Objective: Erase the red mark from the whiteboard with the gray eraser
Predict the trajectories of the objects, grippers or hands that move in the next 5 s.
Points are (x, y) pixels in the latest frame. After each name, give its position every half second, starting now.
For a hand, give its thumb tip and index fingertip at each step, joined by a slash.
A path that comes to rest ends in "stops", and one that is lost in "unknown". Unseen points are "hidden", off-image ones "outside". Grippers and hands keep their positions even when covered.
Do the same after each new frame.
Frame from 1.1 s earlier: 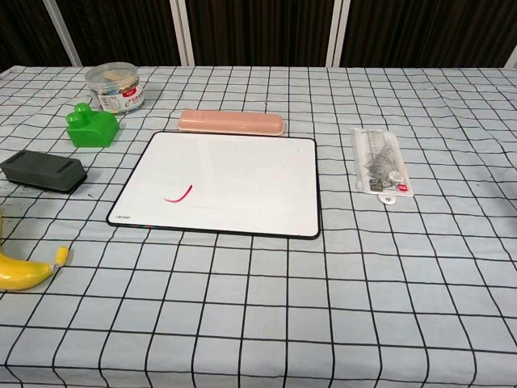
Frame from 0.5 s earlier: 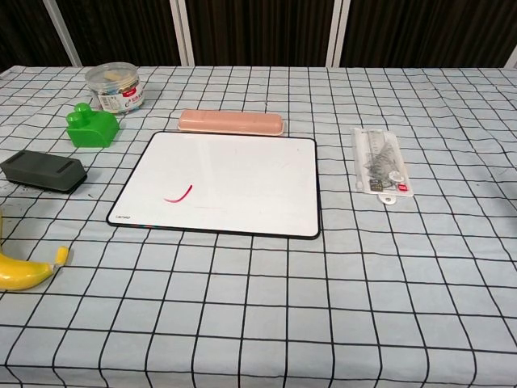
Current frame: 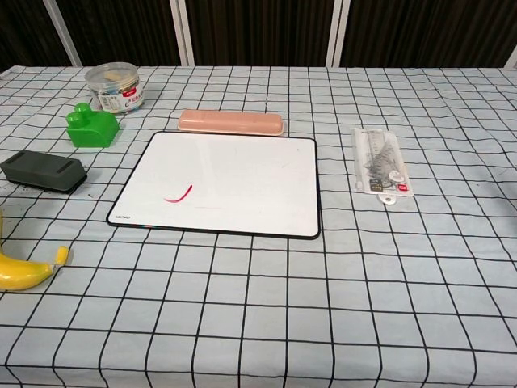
gray eraser: (44, 171) (44, 171) (44, 171) (44, 171) (44, 171) (44, 171) (44, 171) (47, 164) (69, 129) (144, 120) (191, 155)
left robot hand: outside outside (0, 121)/(17, 83) (4, 156)/(36, 115) (18, 176)/(48, 139) (28, 181)/(53, 150) (32, 184)/(53, 158) (35, 177)/(54, 151) (53, 144)/(76, 116) (130, 134)/(150, 105) (178, 168)/(198, 140)

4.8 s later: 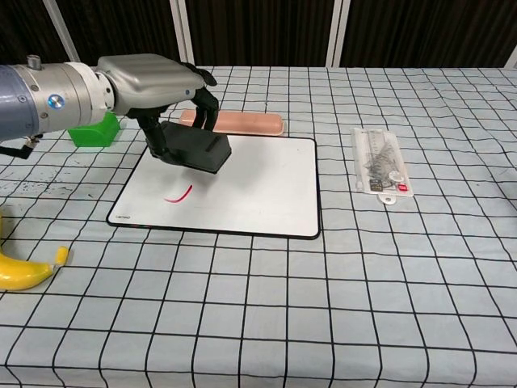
gray eraser: (190, 147) (193, 166) (185, 176) (154, 184) (165, 178) (169, 148) (93, 126) (31, 129) (27, 153) (39, 163) (41, 164)
left robot hand: (177, 161)/(196, 132) (179, 178)/(200, 151) (174, 191)/(192, 162) (141, 199)/(162, 169) (153, 192)/(172, 163) (157, 162)/(176, 134) (78, 140)/(101, 112) (15, 144)/(35, 114) (9, 167)/(40, 134) (2, 134)/(44, 95) outside

